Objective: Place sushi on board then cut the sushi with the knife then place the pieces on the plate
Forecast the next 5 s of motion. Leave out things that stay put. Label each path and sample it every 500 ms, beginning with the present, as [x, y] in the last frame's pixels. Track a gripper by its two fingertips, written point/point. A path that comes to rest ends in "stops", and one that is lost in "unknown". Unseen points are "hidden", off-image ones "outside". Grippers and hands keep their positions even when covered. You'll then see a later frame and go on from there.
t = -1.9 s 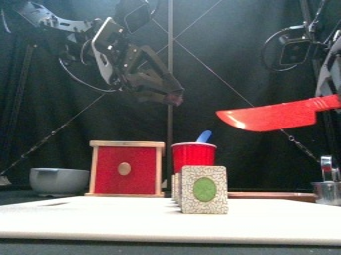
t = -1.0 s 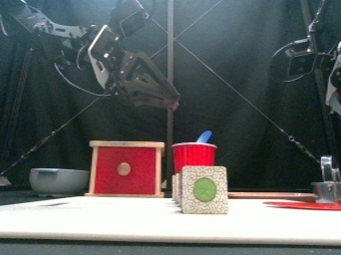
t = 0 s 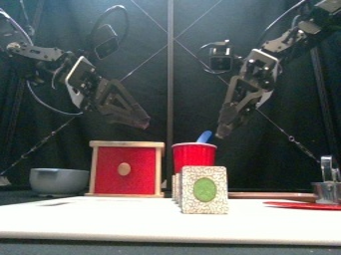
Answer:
sushi piece with red centre: [185, 188] [185, 188] [185, 188] [188, 177] [219, 164] [243, 161] [254, 182] [257, 187] stops
robot's left gripper: [133, 115]/[133, 108] [124, 120]/[125, 113] [123, 122]/[123, 115] [123, 122]/[124, 115] [123, 122]/[124, 115] [123, 122]/[124, 116] [122, 123]/[124, 117] [122, 123]/[124, 117] [122, 124]/[124, 117] [121, 126]/[122, 120] [120, 127]/[121, 121]
robot's right gripper: [224, 111]/[221, 127] [188, 141]/[190, 152] [185, 162]/[187, 170] [187, 167]/[188, 171] [220, 131]/[218, 139] [241, 149]/[242, 154] [245, 165]/[248, 169] [228, 135]/[228, 146] [211, 138]/[208, 152] [196, 148]/[195, 160] [190, 166]/[189, 172]

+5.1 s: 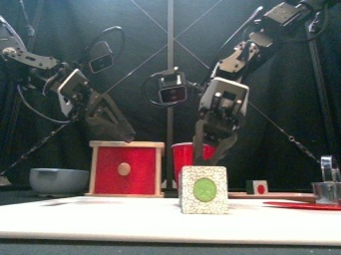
sushi piece with green centre: hidden hidden [275, 169] [279, 173] [283, 176] [286, 183] [288, 191] stops
robot's right gripper: [199, 163]/[198, 169] [249, 146]/[250, 153] [270, 158]/[273, 163] [271, 157]/[275, 163] [277, 158]/[281, 164] [277, 158]/[282, 165] [254, 127]/[253, 142] [220, 122]/[214, 143] [203, 147]/[198, 165] [201, 162]/[199, 171] [238, 141]/[238, 150]

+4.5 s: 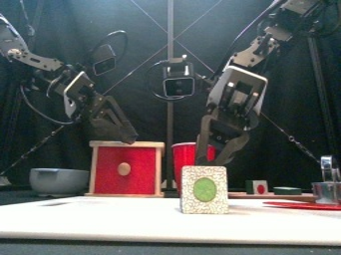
sushi piece with green centre: [205, 190] [205, 190] [205, 190] [205, 190] [205, 190] [205, 190] [205, 190] [214, 177] [255, 154] [289, 172] [310, 187]
robot's right gripper: [201, 162]/[199, 171] [238, 141]/[238, 150] [264, 153]/[268, 157] [262, 156]/[269, 161] [248, 110]/[243, 128] [232, 103]/[220, 130] [213, 143]/[200, 165] [216, 158]/[210, 169] [259, 145]/[259, 152] [286, 165]/[290, 168] [295, 169]/[302, 174]

